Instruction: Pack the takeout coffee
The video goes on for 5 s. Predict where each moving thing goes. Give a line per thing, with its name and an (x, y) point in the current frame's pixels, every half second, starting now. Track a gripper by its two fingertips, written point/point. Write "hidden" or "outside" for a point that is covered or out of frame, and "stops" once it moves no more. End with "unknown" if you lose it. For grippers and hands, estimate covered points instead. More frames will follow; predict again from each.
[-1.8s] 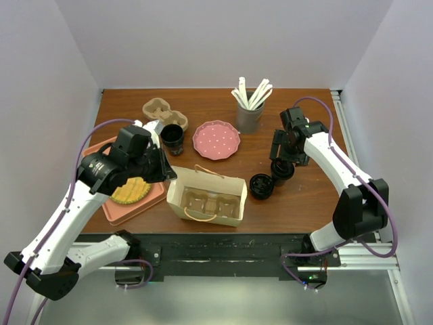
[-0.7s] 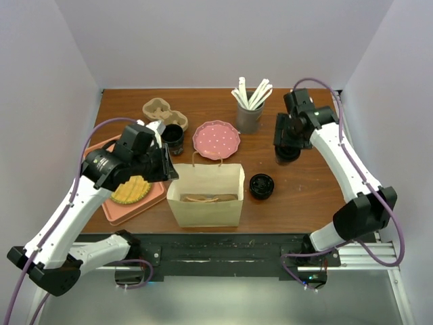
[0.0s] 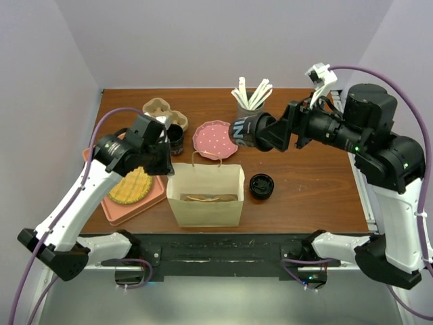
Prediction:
cardboard cup carrier: (208, 204) (213, 201) (212, 198) (211, 203) hidden hidden hidden (210, 198) (210, 194) (209, 192) (210, 191)
dark lidded coffee cup: (252, 131) (222, 154) (208, 168) hidden hidden hidden hidden hidden hidden hidden hidden
robot's left gripper: (171, 172)/(172, 172) (181, 161)/(181, 161) (184, 151)/(184, 151) (175, 162)/(175, 162) (172, 160)/(172, 160) (162, 173)/(171, 173) (170, 173)/(181, 174) (171, 175)/(183, 177) (182, 176)/(182, 176) (176, 187)/(176, 187) (175, 186)/(175, 186)
robot's right gripper: (259, 131)/(274, 123) (235, 155)/(243, 140) (214, 176)/(225, 157) (200, 199)/(212, 177) (199, 200)/(211, 179) (203, 206)/(215, 187) (214, 210)/(226, 191) (216, 212)/(228, 193) (219, 213)/(230, 194) (218, 211)/(228, 191) (221, 212)/(227, 191)

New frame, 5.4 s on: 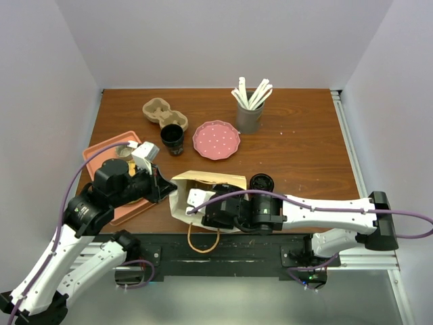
robot's right gripper: (221, 212)/(226, 192) (224, 205)/(231, 186) (224, 205)/(230, 186) (220, 201)/(227, 183) (218, 201)/(227, 183) (220, 199)/(228, 181) (217, 198)/(226, 181) (216, 197)/(226, 181) (216, 195)/(228, 180) (217, 193)/(229, 178) (218, 192)/(232, 176)

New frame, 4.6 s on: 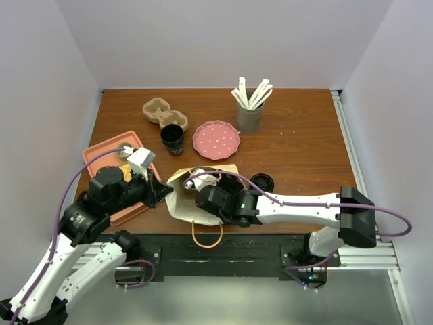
paper bag with handles: (204, 195) (206, 194) (208, 192) (210, 190) (211, 189) (211, 188) (211, 187) (210, 186) (209, 186) stops
robot's right gripper: (217, 193)/(229, 178) (218, 192)/(232, 176) (219, 192)/(234, 174) (220, 190)/(236, 172) (220, 190)/(237, 171) (219, 190)/(237, 170) (219, 188)/(237, 168) (218, 185)/(237, 166) (216, 185)/(235, 167) (212, 189)/(231, 169) (209, 188)/(228, 170)

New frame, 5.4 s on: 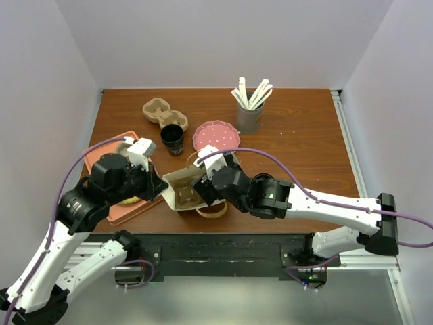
paper bag with handles: (202, 186) (203, 189) (203, 190) (202, 184) (201, 182) (202, 184) (204, 196) (206, 198) (218, 208) (242, 232) (248, 233)
robot's left gripper: (167, 184)/(167, 184) (167, 184)/(167, 184) (168, 179)/(168, 179) (168, 178)/(168, 178) (167, 179)/(167, 179) (167, 179)/(167, 179) (167, 184)/(167, 184) (170, 183)/(171, 184) (173, 173)/(180, 176) (181, 177)/(190, 179) (194, 188)/(201, 190)
robot's right gripper: (201, 186)/(221, 168) (202, 184)/(219, 168) (203, 194)/(214, 180) (197, 192)/(211, 177) (195, 191)/(213, 176) (201, 186)/(208, 181) (210, 180)/(210, 180) (208, 183)/(212, 180) (198, 180)/(214, 168) (200, 177)/(217, 167) (208, 172)/(225, 162)

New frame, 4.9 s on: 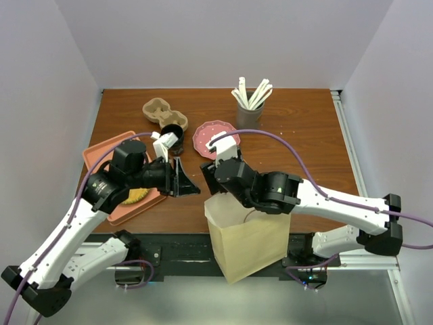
paper bag with handles: (248, 233) (247, 232) (243, 225) (236, 203) (222, 181) (210, 174) (205, 170) (203, 173) (203, 174) (205, 176) (214, 178)
cardboard cup carrier: hidden hidden hidden (230, 192) (220, 189) (208, 182) (202, 177) (199, 179) (200, 179) (204, 181) (208, 184)
dark lidded coffee cup: hidden hidden hidden (237, 186) (229, 183) (217, 178) (212, 172) hidden hidden hidden hidden
robot's left gripper: (192, 188)/(199, 190) (201, 195)/(207, 196) (207, 197)/(210, 198) (211, 172)/(211, 172) (196, 168)/(196, 168) (182, 156)/(182, 156) (177, 152)/(177, 152) (178, 150)/(178, 150) (178, 152)/(178, 152) (182, 160)/(182, 160) (177, 161)/(187, 170)
robot's right gripper: (207, 175)/(224, 165) (208, 171)/(225, 161) (208, 171)/(226, 162) (202, 156)/(224, 145) (205, 144)/(228, 134) (229, 166)/(243, 156) (207, 171)/(215, 163) (197, 180)/(209, 169) (197, 182)/(212, 168) (202, 185)/(219, 171) (208, 186)/(225, 174)

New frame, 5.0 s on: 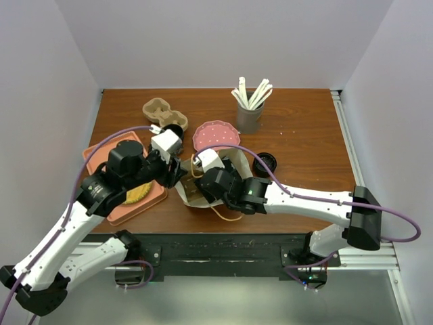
paper bag with handles: (214, 178) (214, 178) (215, 179) (217, 181) (219, 178) (220, 174) (225, 177) (228, 179) (226, 181) (223, 179) (221, 180)
cardboard cup carrier: (208, 184) (208, 184) (210, 184) (215, 185) (216, 183) (217, 180) (220, 184) (222, 188) stops
robot's left gripper: (177, 161)/(187, 170) (163, 167)/(179, 170) (177, 181)/(181, 181) (183, 176)/(183, 176) (187, 173)/(187, 173) (188, 170)/(191, 170) (187, 169)/(191, 170) (184, 155)/(196, 163) (202, 162)/(202, 163) (194, 154)/(194, 154) (189, 151)/(189, 151)
robot's right gripper: (208, 186)/(225, 174) (208, 186)/(224, 174) (208, 187)/(225, 174) (213, 187)/(232, 173) (214, 188)/(233, 176) (222, 182)/(224, 181) (223, 178)/(228, 175) (222, 189)/(229, 183) (219, 189)/(230, 182) (215, 189)/(233, 177) (210, 183)/(227, 170)

